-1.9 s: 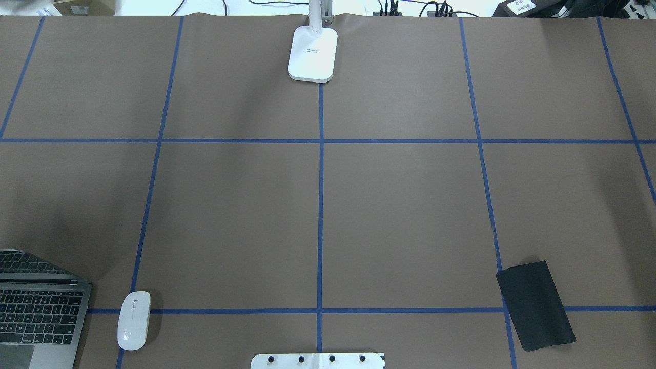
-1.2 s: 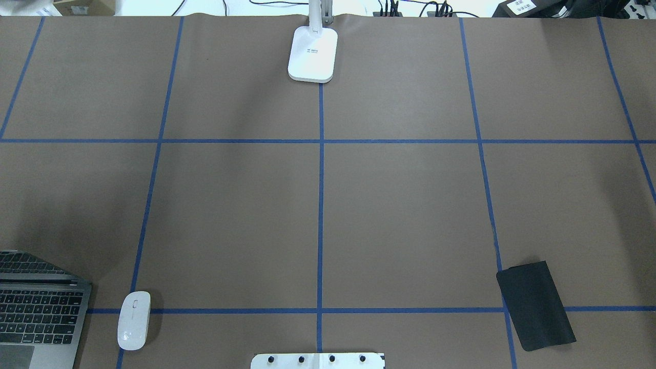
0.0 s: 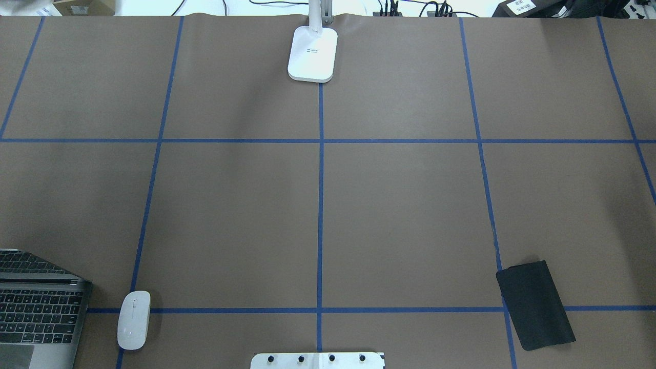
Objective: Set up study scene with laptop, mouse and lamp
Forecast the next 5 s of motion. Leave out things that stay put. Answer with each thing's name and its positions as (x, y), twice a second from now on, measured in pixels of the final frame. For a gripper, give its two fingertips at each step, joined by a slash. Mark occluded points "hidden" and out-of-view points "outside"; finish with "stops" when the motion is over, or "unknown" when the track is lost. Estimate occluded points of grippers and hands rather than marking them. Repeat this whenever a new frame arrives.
silver laptop: (25, 312) (25, 312) (25, 312) (25, 312) (25, 312) (25, 312) (25, 314) (25, 323) (46, 299) (90, 244) (126, 192)
robot's left gripper: outside outside outside outside outside outside outside outside (4, 245)/(6, 242) (49, 183)/(50, 181) (89, 130)/(91, 127)

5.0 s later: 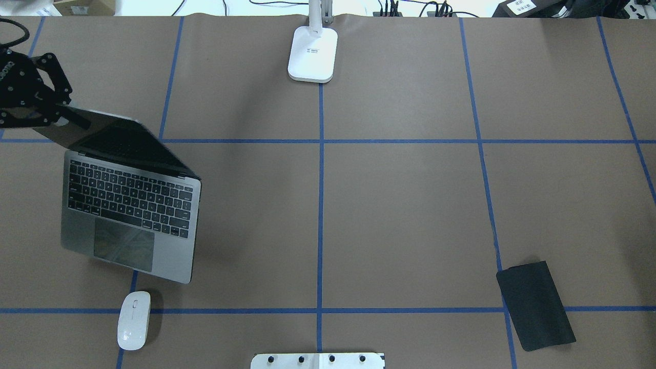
silver laptop: (126, 192) (153, 130) (196, 106) (233, 104) (268, 106) (289, 123) (297, 114) (302, 108) stops
robot's left gripper: (89, 129)/(91, 126) (140, 70)/(141, 68) (196, 46)/(197, 43) (242, 40)/(242, 37) (280, 57)/(280, 55) (306, 75)/(306, 73) (309, 65)/(309, 63) (312, 63)/(312, 61) (311, 68)/(312, 66) (310, 74)/(311, 70) (297, 78)/(303, 51)

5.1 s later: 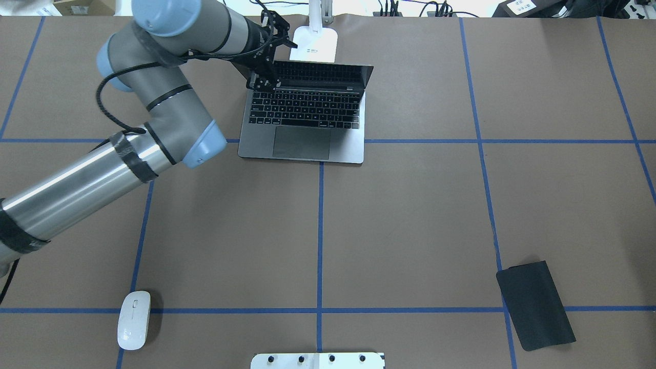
robot's left gripper: (286, 81)/(294, 49) (228, 80)/(239, 44) (144, 63)/(159, 26) (67, 77)/(91, 51) outside/(20, 70) outside outside stops
robot's right gripper: outside outside outside outside outside (655, 239)/outside (607, 266)/(626, 263) (584, 284)/(606, 282) (555, 280)/(578, 278) (536, 283)/(563, 285) (522, 280)/(551, 283)

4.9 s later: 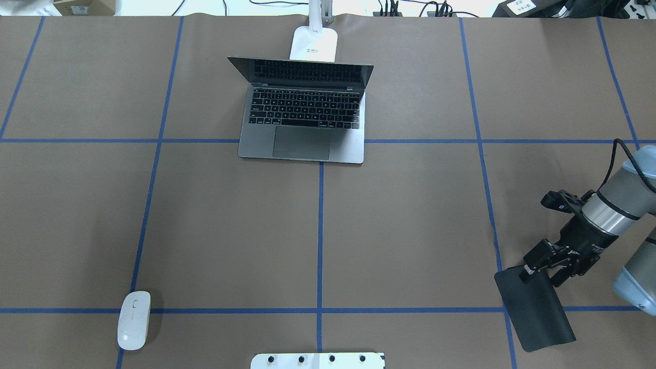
black mouse pad: (535, 306) (534, 306) (531, 310) (528, 312) (524, 312) (517, 288) (499, 239) (467, 190) (436, 146) (443, 141) (443, 139)
robot's right gripper: (524, 280)/(552, 284) (521, 281)/(551, 284) (520, 283)/(548, 285) (527, 288)/(538, 289) (532, 288)/(533, 288) (528, 266)/(529, 266) (511, 218)/(512, 218) (475, 166)/(475, 166) (447, 123)/(448, 123) (451, 115)/(452, 115) (449, 113)/(450, 112)

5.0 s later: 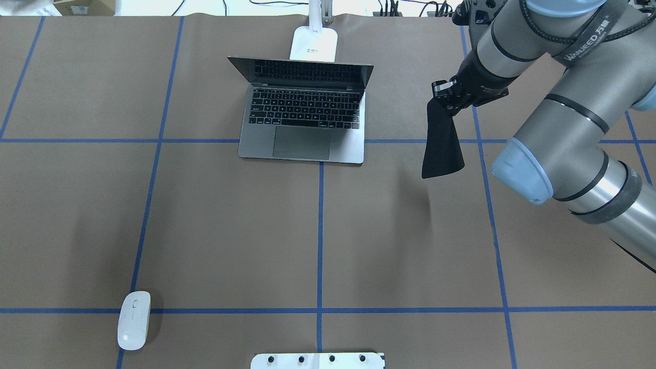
black mouse pad: (443, 139) (431, 149) (420, 158) stops
robot's left gripper: outside outside outside outside outside/(6, 130) (11, 180)/(50, 169) (70, 224)/(109, 213) (100, 268)/(141, 259) (110, 301)/(151, 295) (118, 322)/(157, 317) (125, 327)/(155, 325)
robot's right gripper: (449, 112)/(450, 112) (440, 112)/(454, 111) (427, 112)/(468, 108) (441, 127)/(484, 122) (481, 155)/(523, 147) (545, 186)/(584, 170) (585, 203)/(623, 183) (595, 209)/(631, 188) stops

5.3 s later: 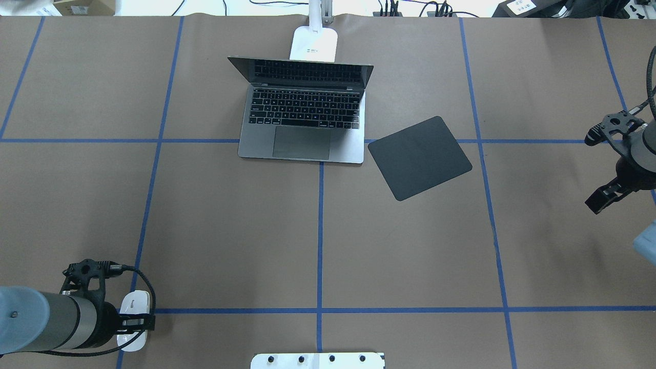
white computer mouse: (134, 320) (146, 298) (218, 256) (294, 213) hidden hidden hidden (400, 166) stops
robot's left gripper: (125, 328)/(153, 326) (137, 307)/(164, 304) (218, 255)/(246, 250) (284, 222)/(313, 217) (346, 193)/(374, 187) (391, 177)/(417, 170) (394, 168)/(419, 161) (393, 168)/(423, 160) (400, 167)/(439, 159) (360, 181)/(403, 176) (256, 165)/(302, 166)
robot's right gripper: (595, 209)/(631, 189) (602, 205)/(640, 186) (643, 191)/outside outside outside outside outside outside outside outside outside

